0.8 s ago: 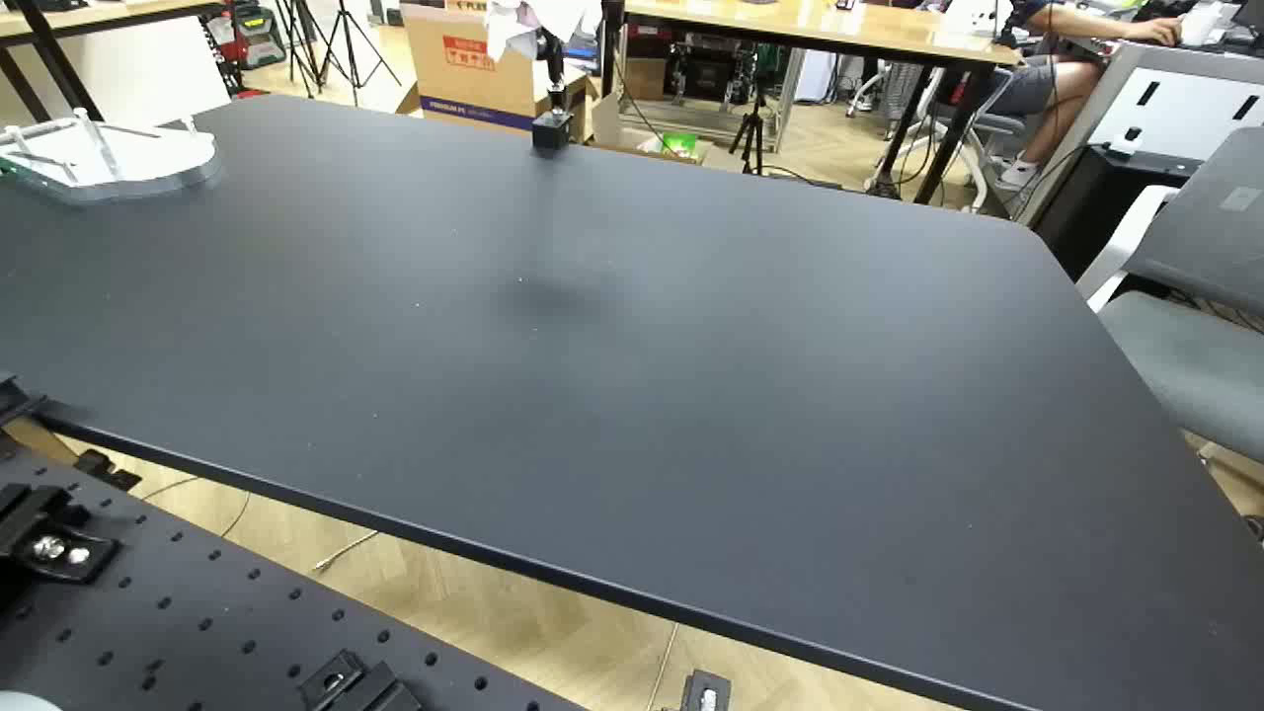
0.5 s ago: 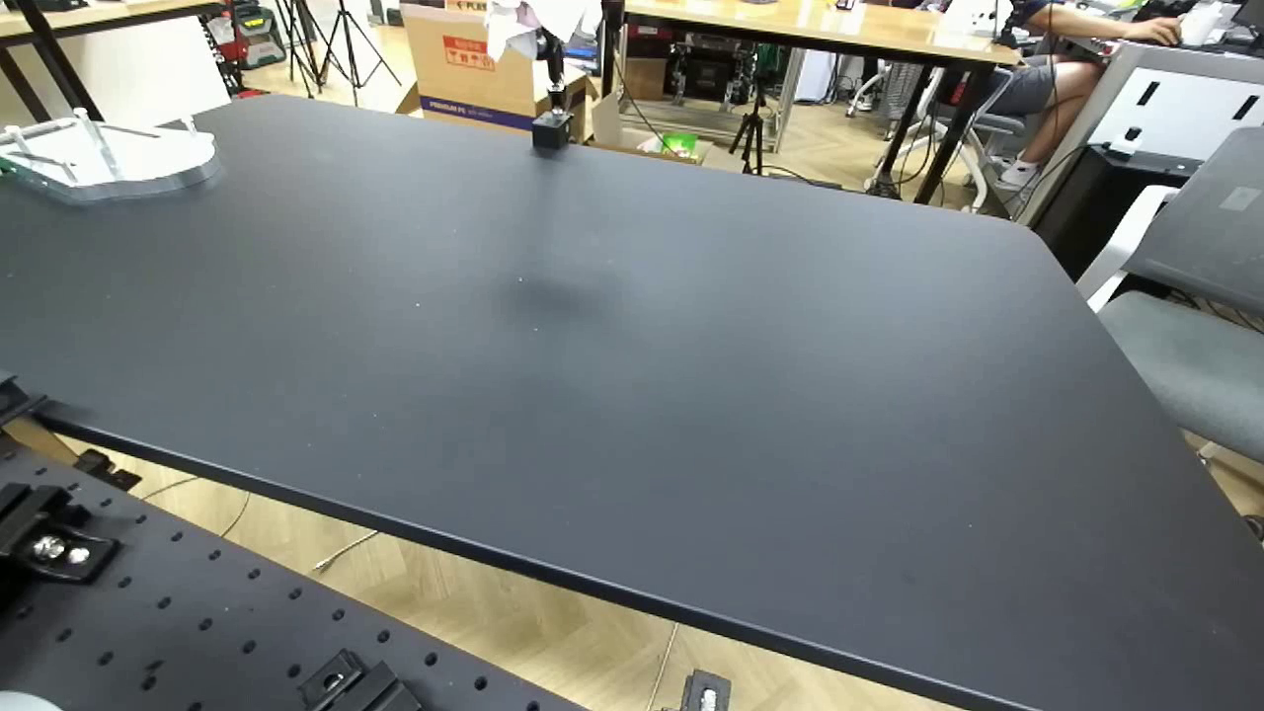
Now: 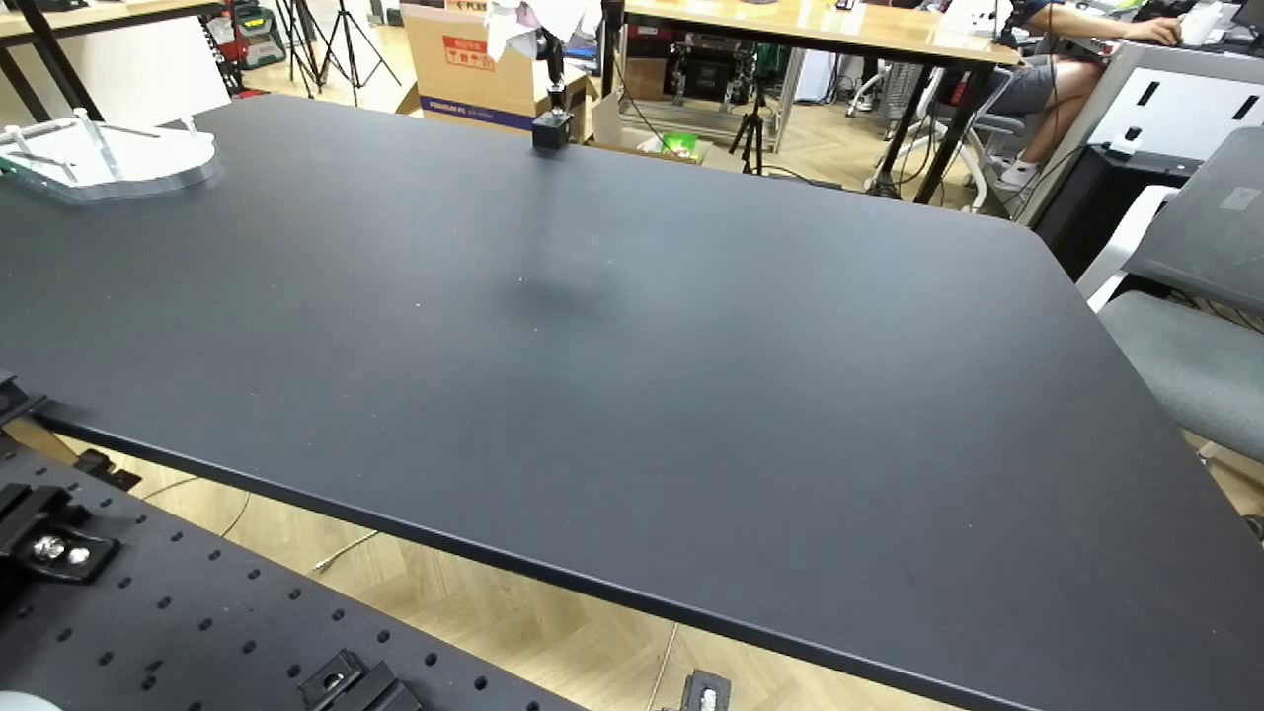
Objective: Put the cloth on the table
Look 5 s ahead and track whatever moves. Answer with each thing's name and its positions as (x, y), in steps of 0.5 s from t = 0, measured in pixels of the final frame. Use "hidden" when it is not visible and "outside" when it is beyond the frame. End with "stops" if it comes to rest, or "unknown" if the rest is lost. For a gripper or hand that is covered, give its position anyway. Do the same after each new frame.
white patterned cloth: (537, 20) (537, 20) (537, 20) (537, 20) (537, 20) (537, 20) (537, 20) (539, 20) (537, 18) (579, 17) (668, 27)

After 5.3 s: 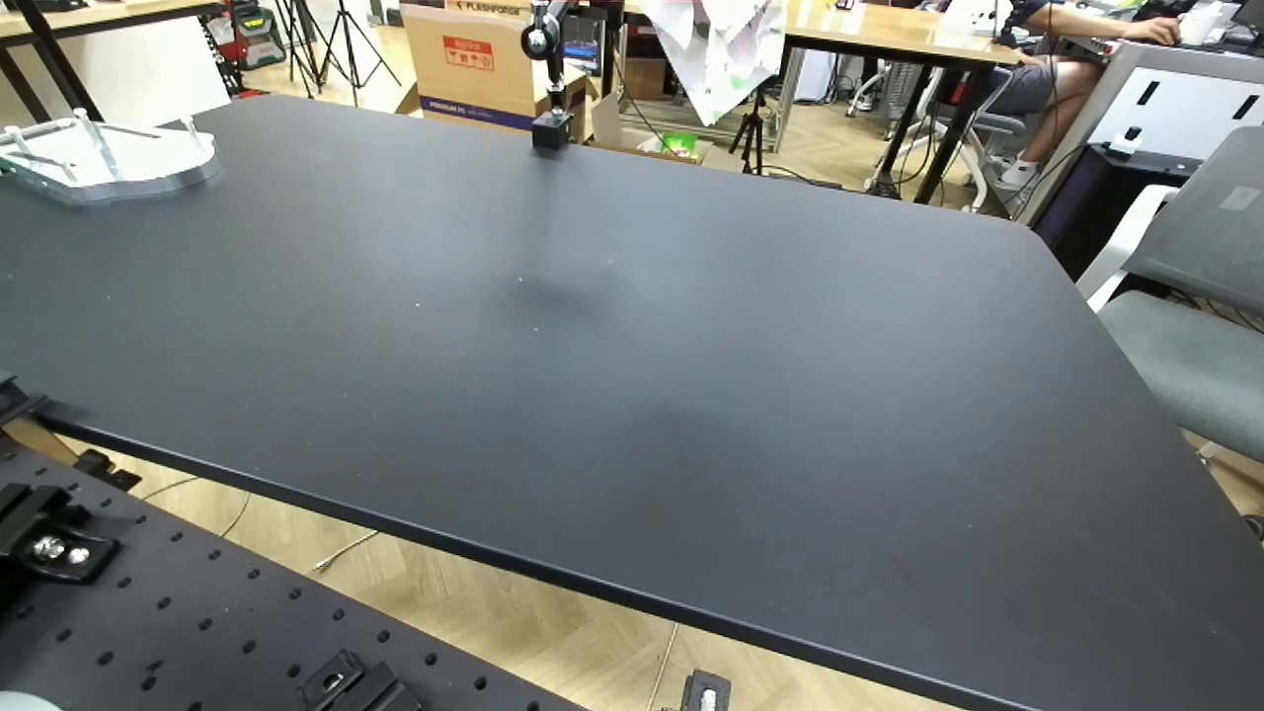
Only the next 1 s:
white patterned cloth: (717, 43) (691, 108) (664, 173)

